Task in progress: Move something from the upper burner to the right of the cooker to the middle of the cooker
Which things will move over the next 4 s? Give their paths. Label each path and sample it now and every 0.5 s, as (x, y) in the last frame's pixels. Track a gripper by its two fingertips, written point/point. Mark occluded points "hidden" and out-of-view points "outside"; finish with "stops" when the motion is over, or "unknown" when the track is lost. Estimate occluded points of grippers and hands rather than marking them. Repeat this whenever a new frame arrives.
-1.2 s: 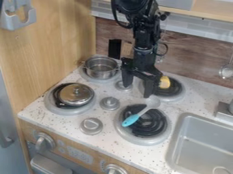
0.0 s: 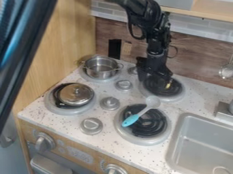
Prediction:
yellow toy food piece: (164, 82) (164, 82) (164, 82) (164, 82) (164, 82) (157, 83) (145, 84) (137, 87) (132, 89)
black robot gripper: (142, 82)/(161, 92) (149, 84)/(169, 92) (153, 84)/(175, 92) (154, 84)/(175, 91) (155, 84)/(174, 90) (149, 84)/(165, 90) (137, 85)/(153, 93) (129, 88)/(144, 95) (124, 90)/(139, 96)

